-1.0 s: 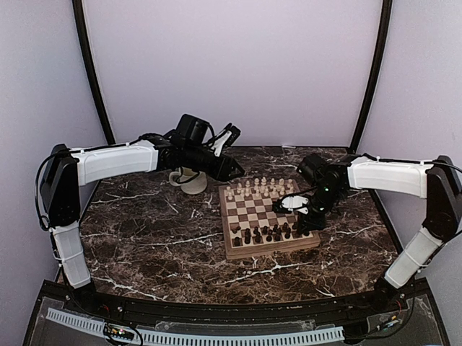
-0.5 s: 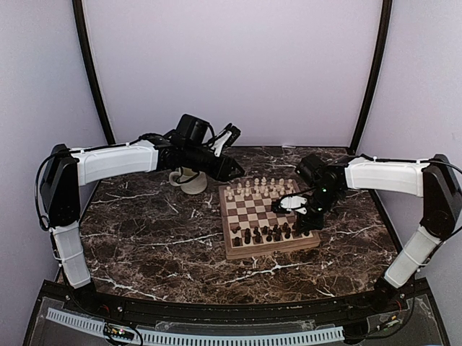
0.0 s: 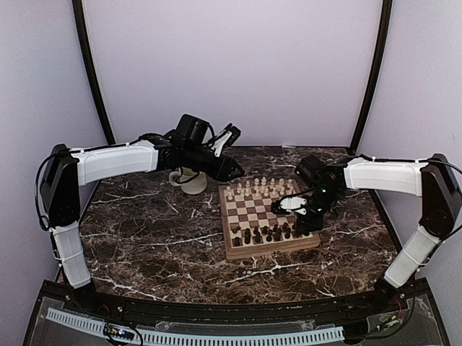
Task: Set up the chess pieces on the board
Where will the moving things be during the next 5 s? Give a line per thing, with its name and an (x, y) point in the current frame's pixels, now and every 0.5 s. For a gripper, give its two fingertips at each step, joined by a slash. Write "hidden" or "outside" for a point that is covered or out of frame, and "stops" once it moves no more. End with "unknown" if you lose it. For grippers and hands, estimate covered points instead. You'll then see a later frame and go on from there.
dark chess pawn: (236, 229) (236, 229) (236, 229) (236, 229) hidden hidden hidden hidden hidden (251, 183) (251, 185)
robot's left gripper: (235, 169)/(244, 174) (235, 190)/(244, 197) (226, 218)/(234, 225) (230, 224)/(237, 230) (231, 228)/(237, 233) (231, 228)/(235, 231) (234, 196)/(238, 199) (241, 183)/(244, 186) (244, 182)/(248, 185) (247, 182)/(250, 185) (241, 179)/(249, 188)
robot's right gripper: (297, 233)/(298, 227) (299, 218)/(300, 209) (303, 197)/(307, 189) (303, 197)/(307, 188) (303, 196)/(308, 188) (303, 195)/(307, 187) (287, 162)/(292, 155) (255, 177)/(258, 175) (251, 180)/(252, 179) stops

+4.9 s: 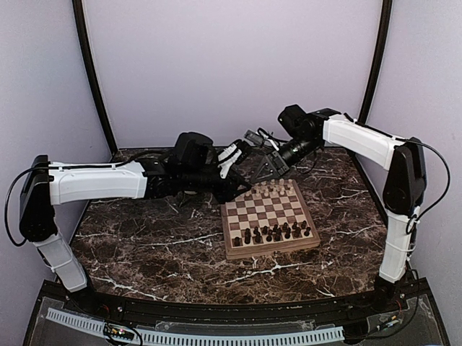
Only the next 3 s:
dark chess pawn: (252, 183) (243, 200) (235, 226) (237, 233) stops
robot's left gripper: (244, 180)/(250, 188) (174, 127)/(195, 134) (154, 140)/(173, 142) (156, 138)/(175, 140) (157, 138)/(176, 141) (158, 147)/(183, 153) (155, 147)/(180, 153)
robot's right gripper: (252, 182)/(252, 181) (244, 200)/(245, 198) (236, 229)/(237, 227) (237, 234)/(237, 232) (236, 234)/(237, 226) (289, 159)/(300, 143) (333, 165)/(357, 159)

